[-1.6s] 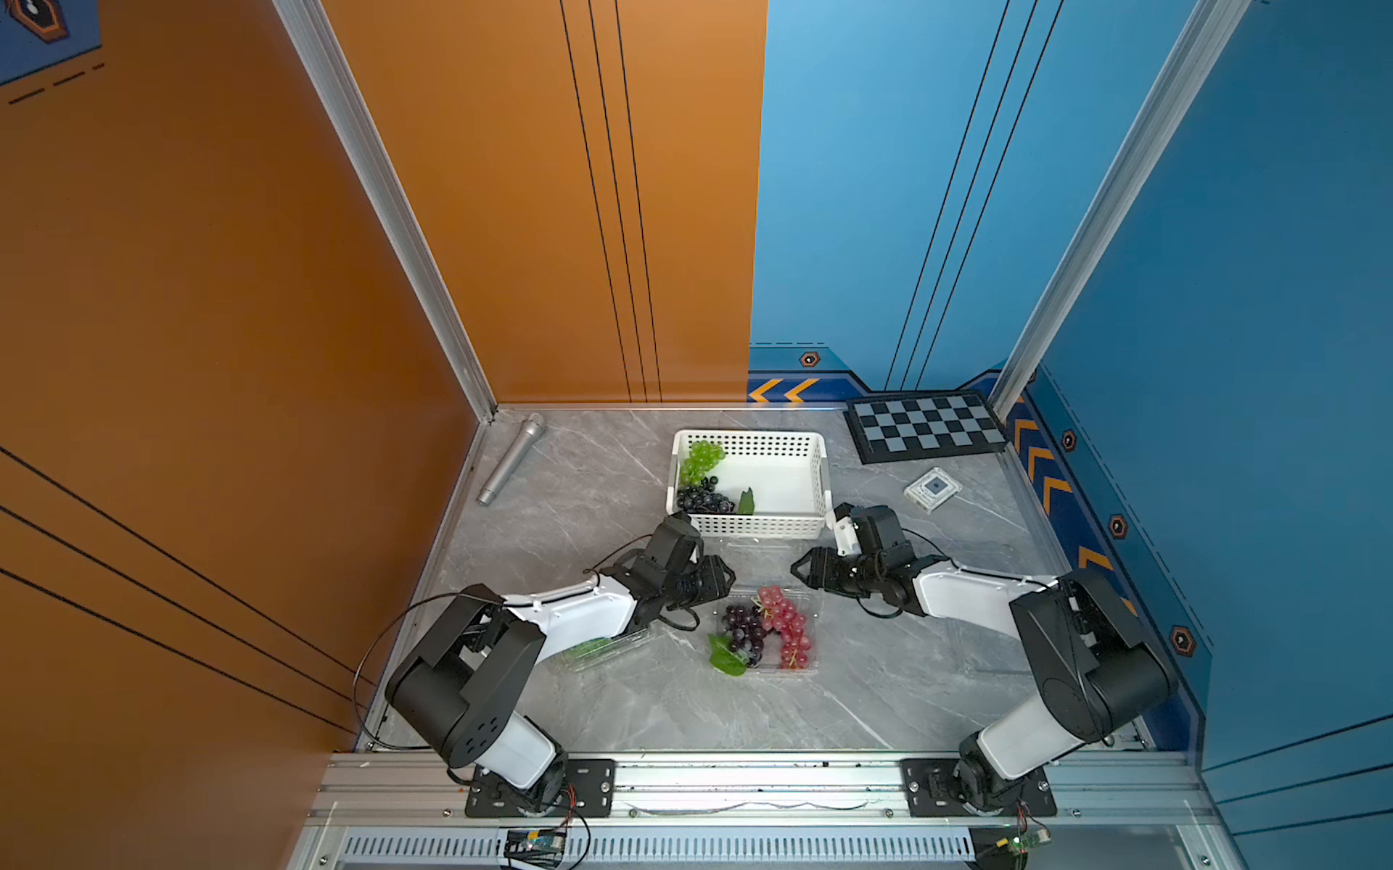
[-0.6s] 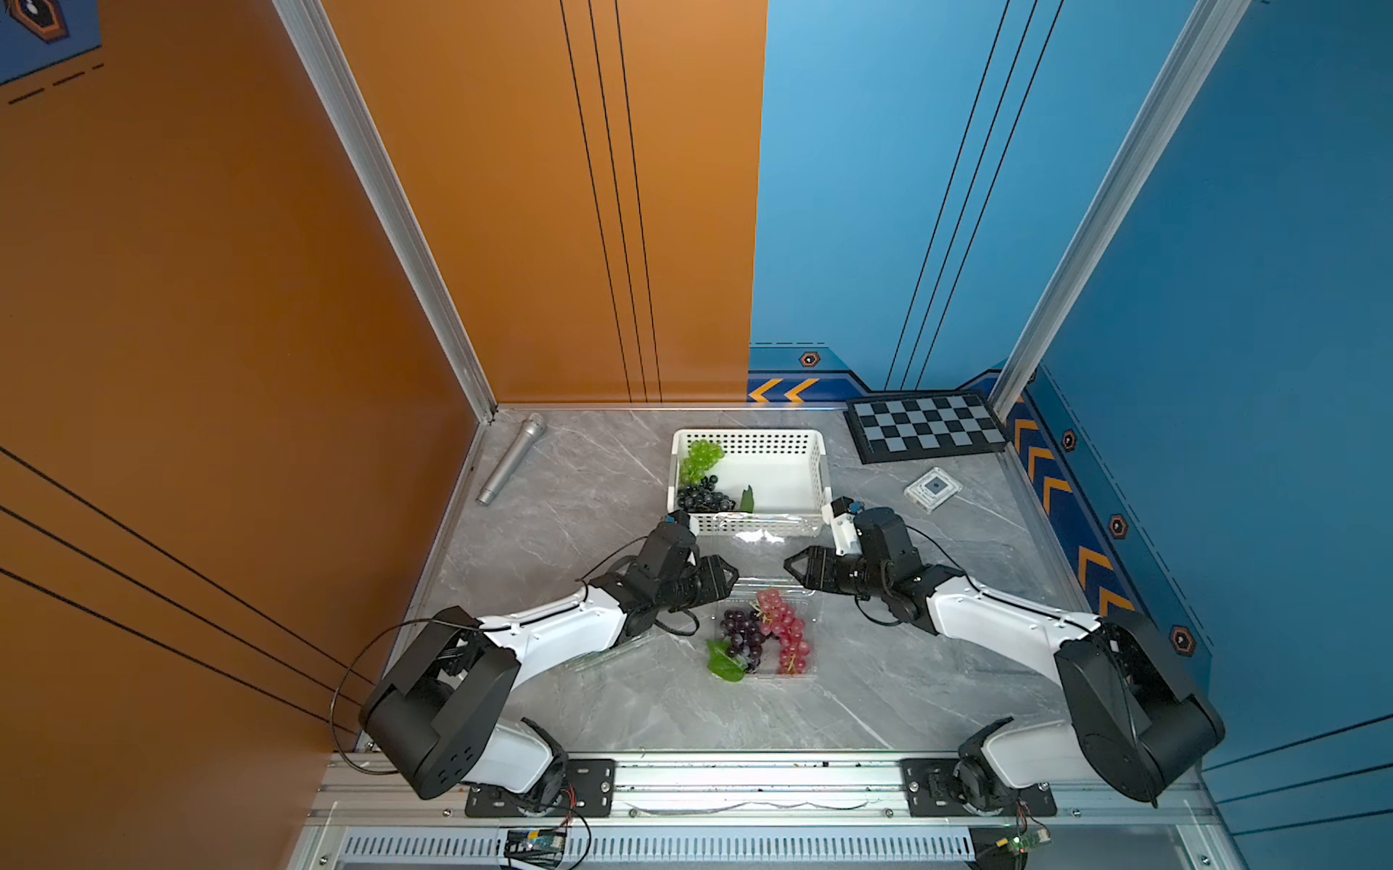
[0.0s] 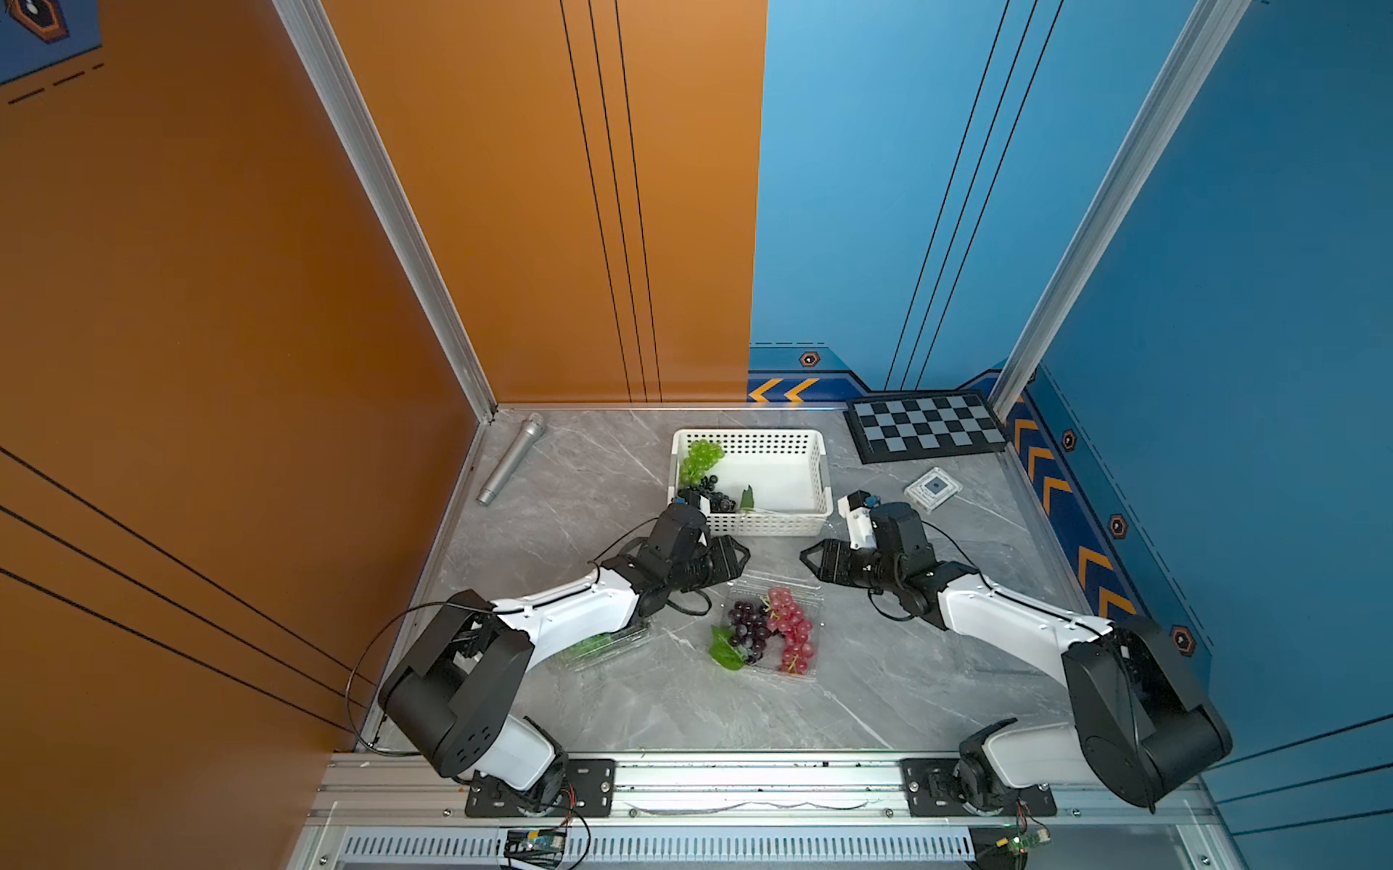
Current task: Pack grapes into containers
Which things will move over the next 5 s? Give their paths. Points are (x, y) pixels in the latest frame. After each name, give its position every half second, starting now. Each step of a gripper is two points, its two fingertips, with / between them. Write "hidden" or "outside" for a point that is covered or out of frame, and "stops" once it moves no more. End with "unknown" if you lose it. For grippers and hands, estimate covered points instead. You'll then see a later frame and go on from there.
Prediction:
robot's left gripper: (728, 561)/(750, 554) (723, 551)/(745, 543) (695, 540)/(720, 532) (679, 574)/(705, 566) (686, 631)/(711, 627) (689, 656)/(711, 653) (695, 665)/(713, 659) (709, 651)/(721, 646) (703, 650)/(713, 645) (705, 653)/(715, 647) (715, 649)/(719, 646)
robot's right gripper: (802, 556)/(822, 559) (802, 548)/(824, 551) (795, 544)/(815, 544) (765, 570)/(782, 564) (738, 616)/(757, 606) (736, 638)/(756, 629) stops

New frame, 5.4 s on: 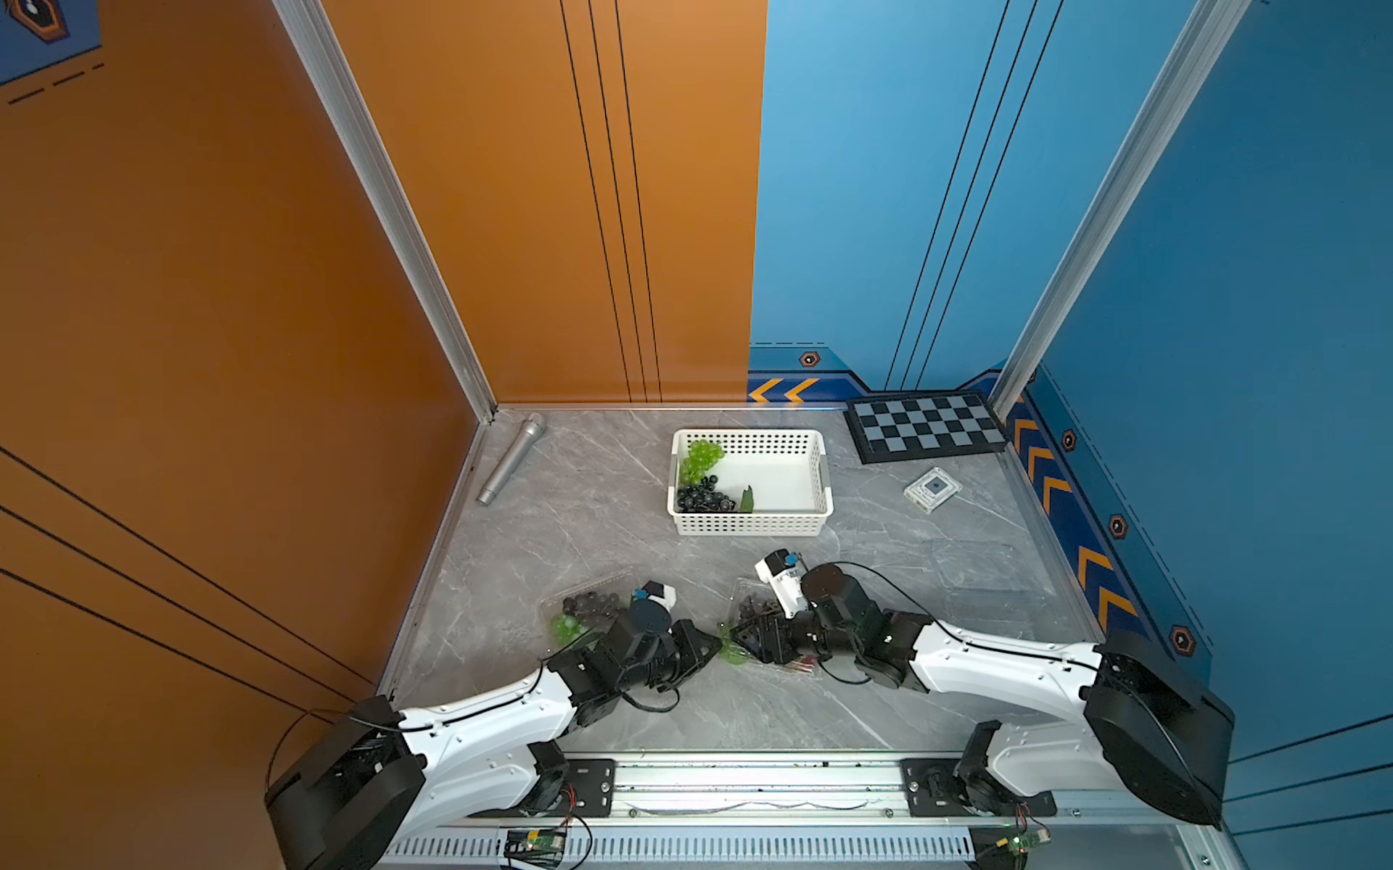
robot's left gripper: (718, 647)/(721, 644) (720, 644)/(722, 642) (722, 648)/(726, 643) (721, 647)/(724, 644) (725, 645)/(727, 643) (727, 644)/(729, 642) (711, 635)/(721, 628) (765, 604)/(776, 604) (805, 633)/(817, 635) (815, 642)/(825, 644) (814, 642)/(824, 644)
robot's right gripper: (732, 636)/(750, 628) (733, 635)/(751, 628) (733, 635)/(751, 628) (737, 636)/(754, 629) (739, 636)/(756, 629) (742, 636)/(758, 630) (768, 624)/(787, 619) (807, 634)/(829, 631) (836, 677)/(849, 678) (829, 686)/(840, 689) (825, 685)/(836, 688)

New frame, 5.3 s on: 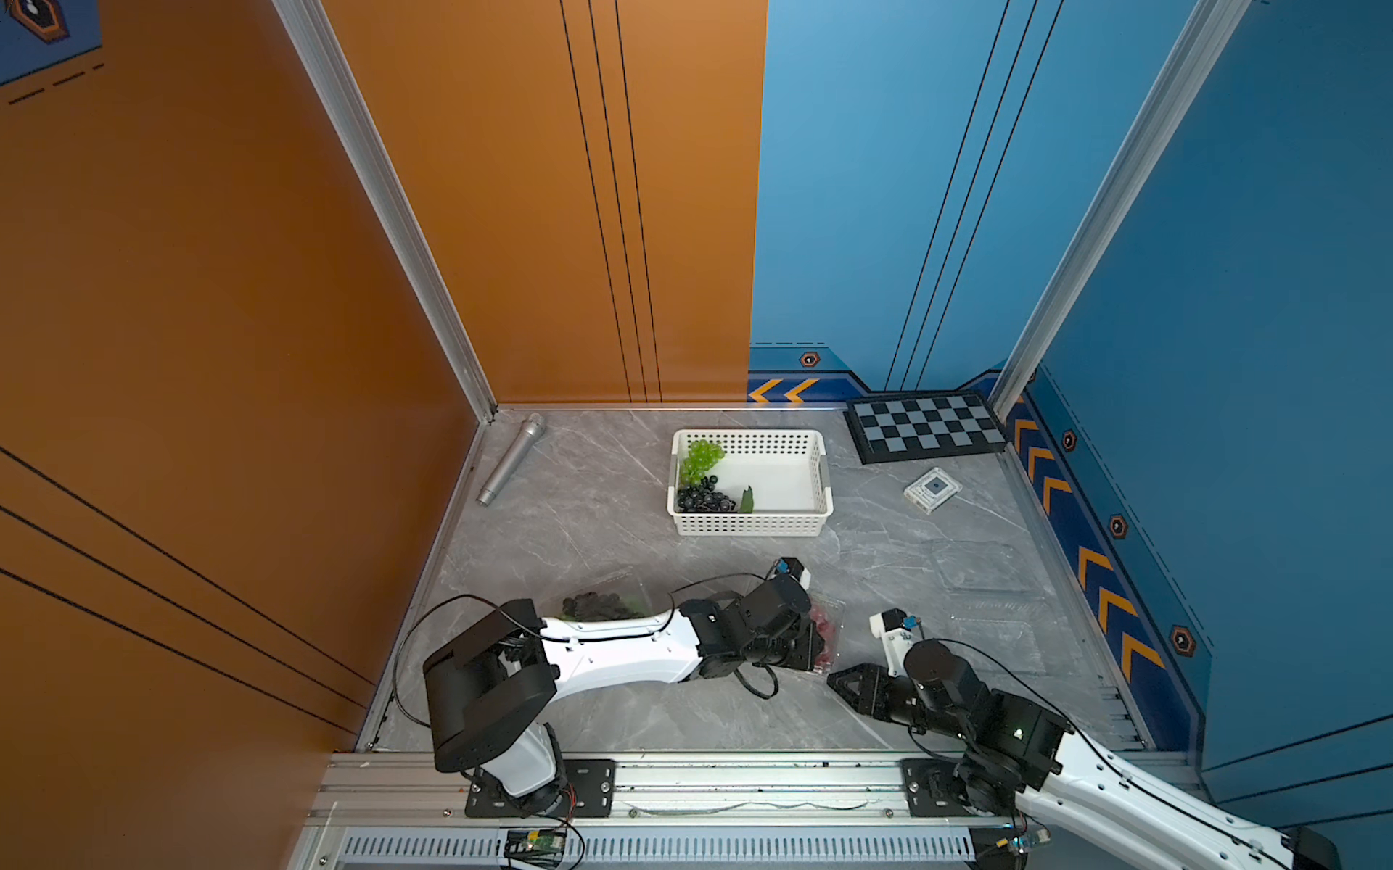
clear clamshell with red and purple grapes: (786, 631) (782, 627) (779, 622) (779, 618) (778, 616) (734, 605) (695, 596) stops
clear plastic clamshell: (990, 607) (990, 607) (990, 607) (990, 607) (990, 607) (990, 607) (990, 607) (990, 607) (990, 607) (974, 607) (926, 608)
robot's left gripper: (814, 644)/(824, 645) (810, 643)/(820, 644) (805, 640)/(814, 641) (804, 634)/(814, 634) (762, 595)/(775, 594) (716, 597)/(730, 594) (704, 603)/(721, 600) (736, 576)/(754, 574) stops
robot's right gripper: (829, 681)/(838, 684) (822, 667)/(829, 670) (816, 664)/(819, 665) (817, 652)/(834, 658) (820, 629)/(843, 638) (756, 611)/(779, 613) (739, 592)/(763, 591) (886, 570)/(919, 582) (929, 596)/(963, 613) (936, 617)/(958, 629) (881, 613)/(888, 616)

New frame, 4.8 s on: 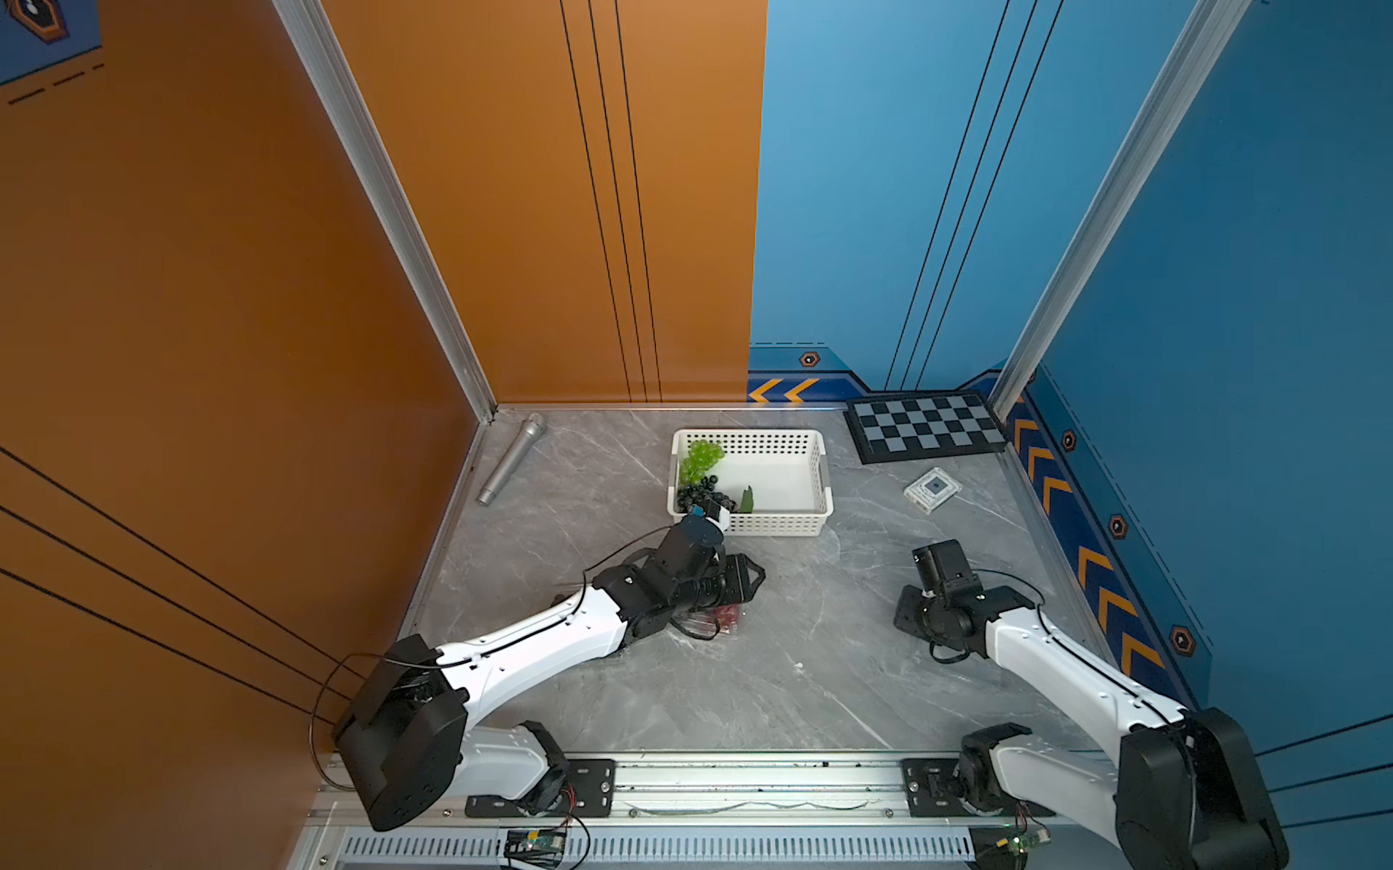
clear plastic clamshell: (949, 607) (891, 610) (833, 612) (805, 612) stops
robot's left gripper: (746, 576)/(763, 573) (738, 577)/(756, 574) (726, 578)/(744, 574) (721, 580)/(739, 576) (693, 566)/(716, 558) (661, 545)/(685, 533) stops
robot's right gripper: (906, 617)/(915, 620) (844, 608)/(850, 610) (777, 616)/(782, 617) (750, 612)/(770, 614) (775, 539)/(801, 542) (714, 487)/(743, 486) (711, 476)/(735, 479) (707, 454)/(729, 460) (705, 446)/(721, 451) stops

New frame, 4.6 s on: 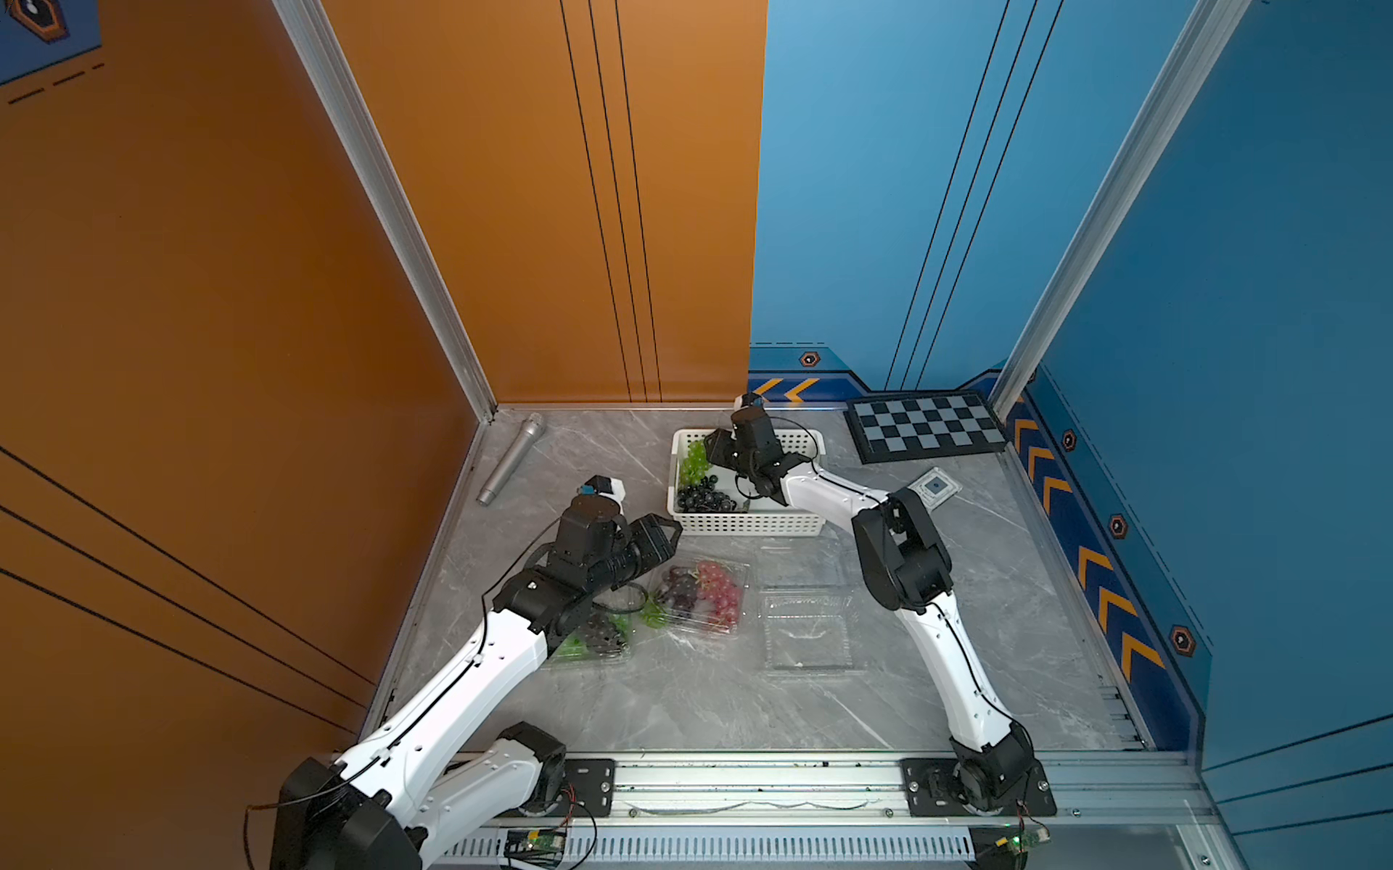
green grape bunch: (699, 461) (700, 461) (701, 461) (718, 456) (726, 448) (741, 448) (771, 495) (805, 554) (831, 600) (838, 618) (818, 630)
robot's left gripper: (657, 540)/(679, 527) (658, 539)/(679, 525) (657, 540)/(678, 527) (656, 540)/(678, 527) (658, 541)/(679, 527) (679, 538)/(702, 528) (689, 535)/(713, 527) (692, 541)/(716, 533) stops
robot's right gripper: (706, 438)/(720, 442) (713, 440)/(719, 442) (716, 442)/(717, 442) (731, 441)/(732, 441) (742, 417)/(742, 417) (759, 415)/(760, 415) (797, 443)/(798, 443) (821, 529)/(822, 528) (853, 578)/(854, 577) (857, 597)/(858, 597) (815, 615)/(816, 614)

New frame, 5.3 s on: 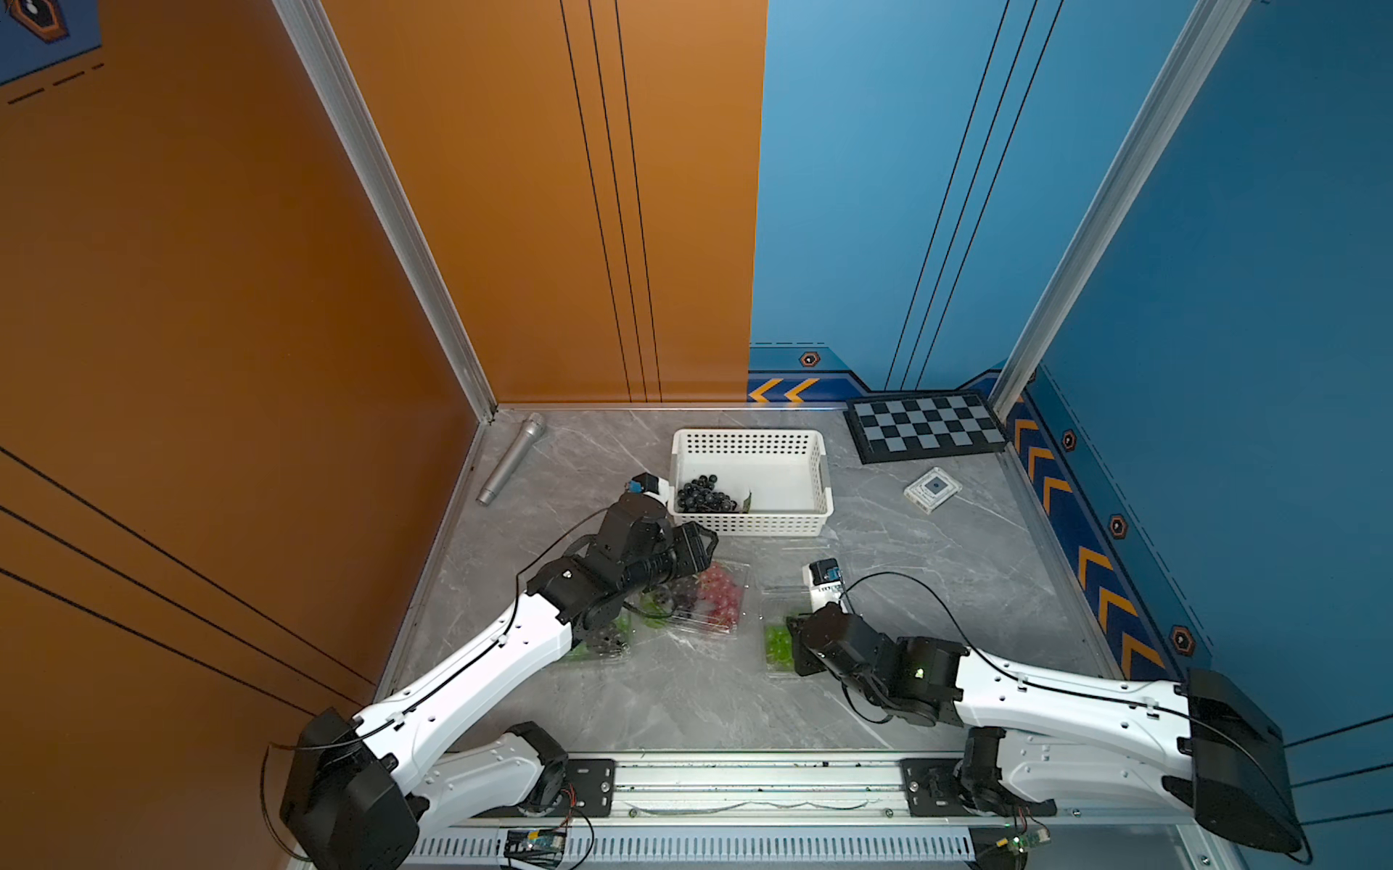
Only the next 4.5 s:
robot's left gripper: (692, 546)/(717, 538) (691, 549)/(716, 541) (676, 548)/(703, 540) (653, 540)/(685, 529) (651, 527)/(682, 512) (653, 519)/(682, 504) (654, 519)/(683, 505) (642, 523)/(672, 508) stops
robot's right gripper: (788, 621)/(799, 619) (799, 603)/(817, 602) (775, 542)/(799, 541) (777, 494)/(808, 496) (741, 492)/(768, 494) (725, 474)/(751, 476) (710, 478)/(736, 479) (712, 503)/(738, 502) (715, 502)/(722, 501) (723, 484)/(727, 484)

